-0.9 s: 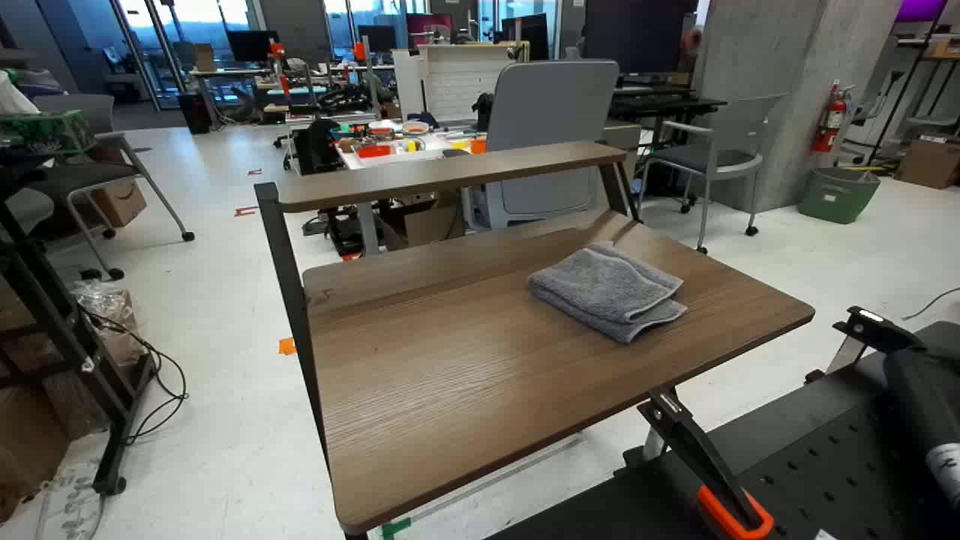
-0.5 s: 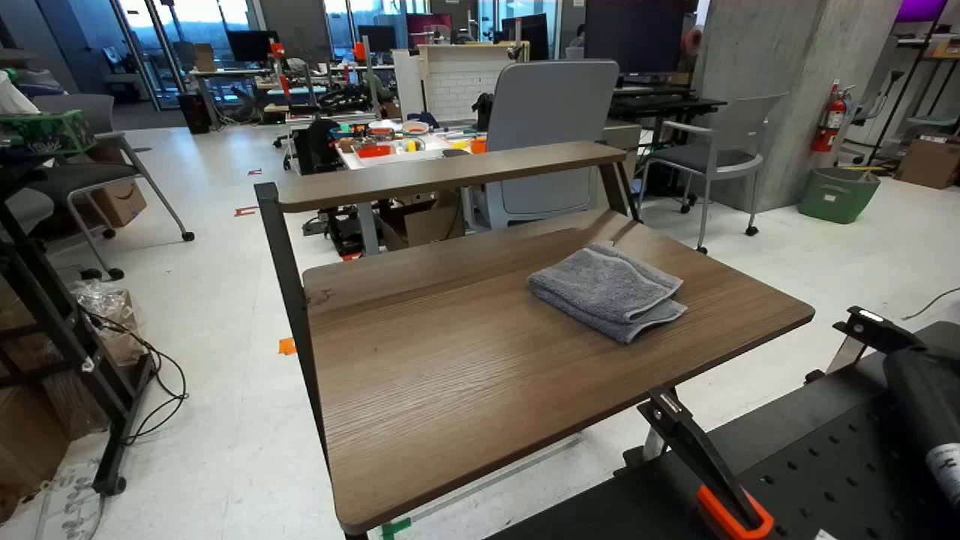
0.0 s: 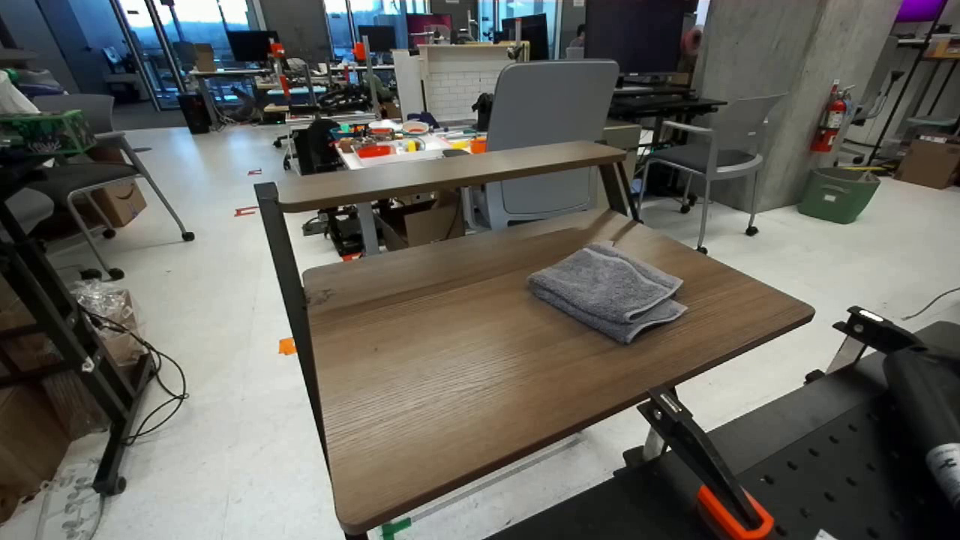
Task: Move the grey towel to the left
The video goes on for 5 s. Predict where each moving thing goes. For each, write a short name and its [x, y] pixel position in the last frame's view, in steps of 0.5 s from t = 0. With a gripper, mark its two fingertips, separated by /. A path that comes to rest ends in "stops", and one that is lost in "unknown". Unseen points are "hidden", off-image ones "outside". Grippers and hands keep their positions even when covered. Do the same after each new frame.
folded grey towel: [607, 291] [607, 291] [607, 291] [607, 291] [607, 291] [607, 291] [607, 291] [607, 291] [599, 291] [558, 295] [518, 301]
black robot gripper: outside outside outside outside outside [669, 165]/[752, 171] [622, 231]/[693, 234] [597, 261]/[663, 264] [576, 278]/[638, 280] [534, 283]/[595, 282] [495, 289]/[555, 287]

